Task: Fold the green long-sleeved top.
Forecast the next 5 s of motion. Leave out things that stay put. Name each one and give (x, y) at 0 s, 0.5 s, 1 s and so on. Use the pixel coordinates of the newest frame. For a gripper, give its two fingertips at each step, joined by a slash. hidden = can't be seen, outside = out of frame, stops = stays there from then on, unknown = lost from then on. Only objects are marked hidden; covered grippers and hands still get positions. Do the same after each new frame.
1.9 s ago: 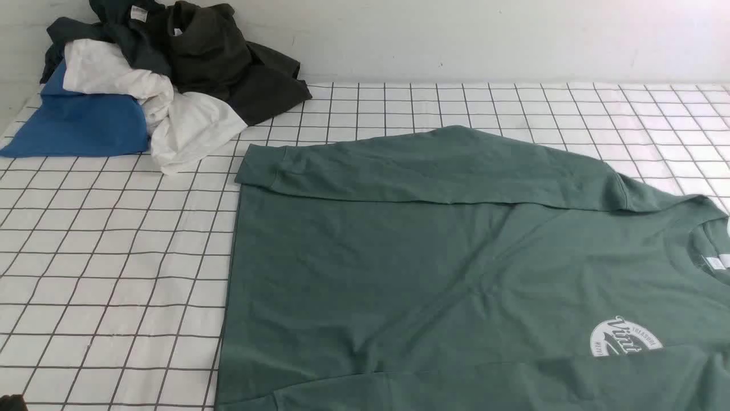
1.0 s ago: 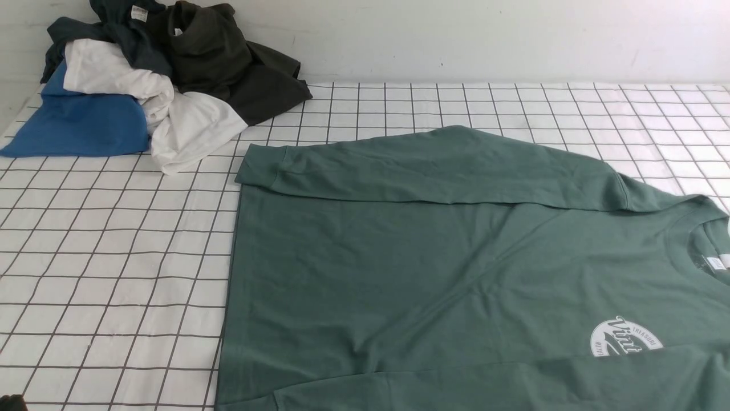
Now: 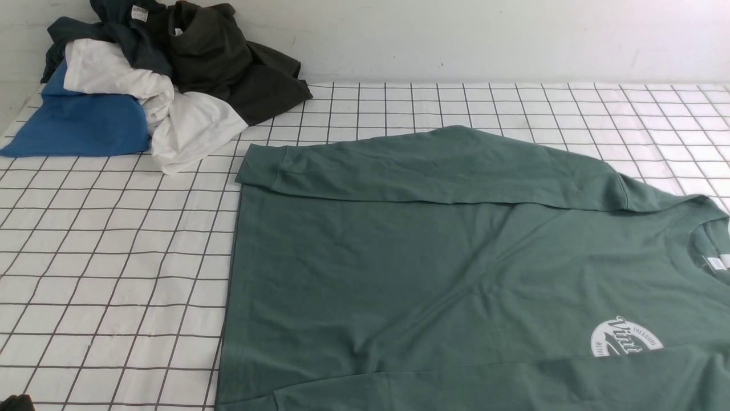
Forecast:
robot's left gripper: (24, 410)/(24, 410) (45, 388)/(45, 388) (81, 394)/(81, 394) (79, 393)/(79, 393) outside outside (238, 406)/outside outside outside (239, 390)/(240, 390) (257, 244)/(258, 244)
robot's right gripper: outside outside outside outside (673, 267)/(673, 267) outside (620, 403)/(620, 403) (617, 398)/(617, 398) (615, 393)/(615, 393) stops

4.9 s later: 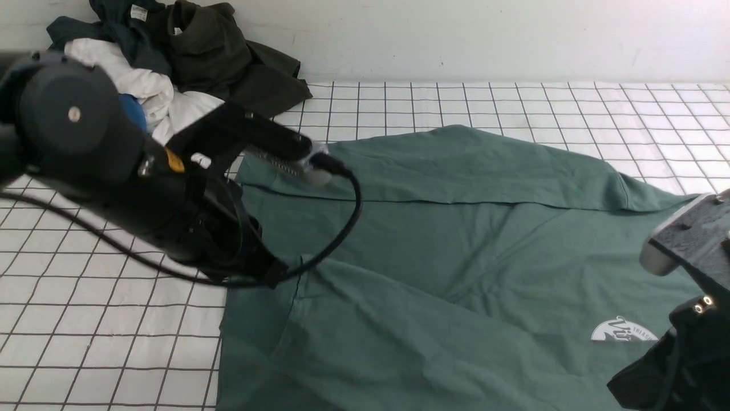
green long-sleeved top: (473, 297) (473, 296) (473, 296) (473, 296) (473, 296) (473, 295) (471, 297) (468, 306) stops
robot's left gripper: (257, 270)/(258, 271) (254, 227)/(255, 227) (228, 214)/(259, 227) (229, 160)/(262, 166) (247, 168)/(277, 168) (249, 165)/(252, 166) (235, 152)/(237, 152) (198, 207)/(201, 207) (169, 335)/(186, 340) outside outside
robot's right gripper: (619, 392)/(619, 392) (624, 402)/(624, 402) (622, 399)/(622, 399) (651, 386)/(651, 386) (661, 398)/(661, 398) (664, 397)/(664, 397) outside (724, 403)/(724, 403) (728, 404)/(729, 404) outside outside

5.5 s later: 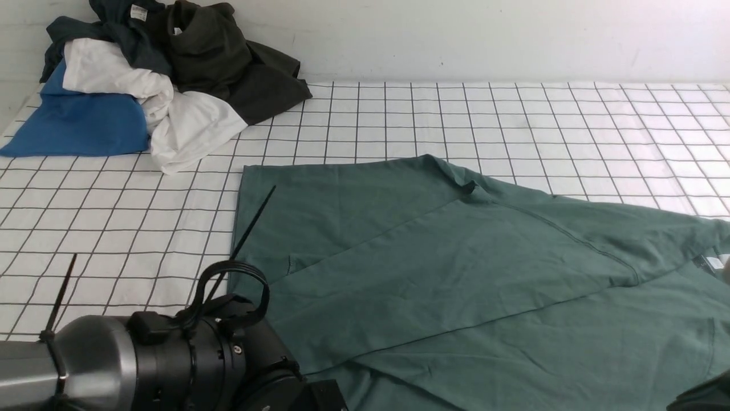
green long-sleeved top: (464, 309) (430, 321) (396, 333) (396, 333) (396, 333) (396, 333) (371, 287) (408, 244) (395, 253) (384, 261) (391, 263)
robot's left gripper: outside outside outside outside outside outside (107, 204)/(109, 205) (161, 174)/(163, 175) (119, 113)/(153, 129) (201, 213)/(225, 224) (187, 314)/(187, 314)
robot's right gripper: outside outside outside outside outside outside (589, 273)/(590, 271) (559, 183)/(562, 181) (596, 153)/(630, 132) (675, 239)/(719, 239) (655, 274)/(695, 277)

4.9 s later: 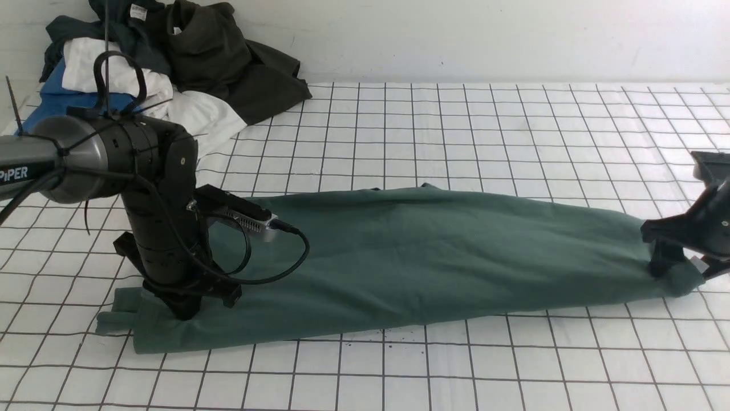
green long-sleeved top: (382, 264) (427, 258) (449, 252) (422, 263) (407, 272) stops
robot's left gripper: (186, 313)/(187, 313) (178, 252)/(178, 252) (120, 173)/(120, 173) (114, 187)/(114, 187) (128, 194)/(128, 194) (47, 315)/(47, 315) (2, 391)/(2, 391) stops
robot's right gripper: (658, 272)/(700, 275) (683, 254)/(690, 253) (702, 41)/(708, 39) (320, 215)/(330, 208) (344, 102)/(379, 77) (474, 100)/(476, 98) (624, 165)/(624, 165) (716, 131)/(716, 131) (693, 178)/(693, 178) (718, 209)/(718, 209) outside

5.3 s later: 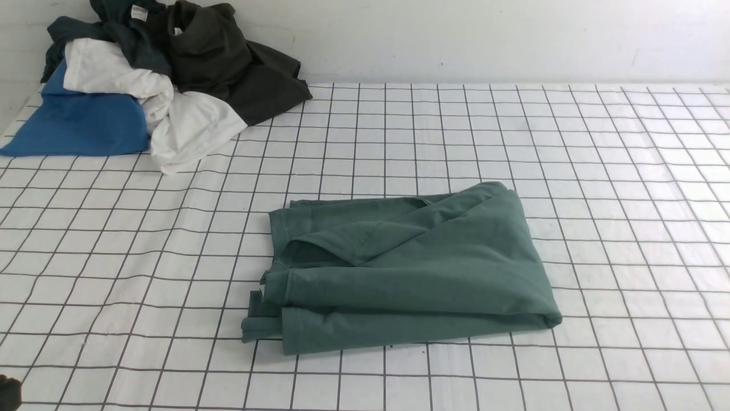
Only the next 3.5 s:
robot's left gripper: (6, 393)/(6, 393) (6, 393)/(6, 393) (7, 394)/(7, 394) (20, 364)/(20, 364) (27, 409)/(27, 409) stops

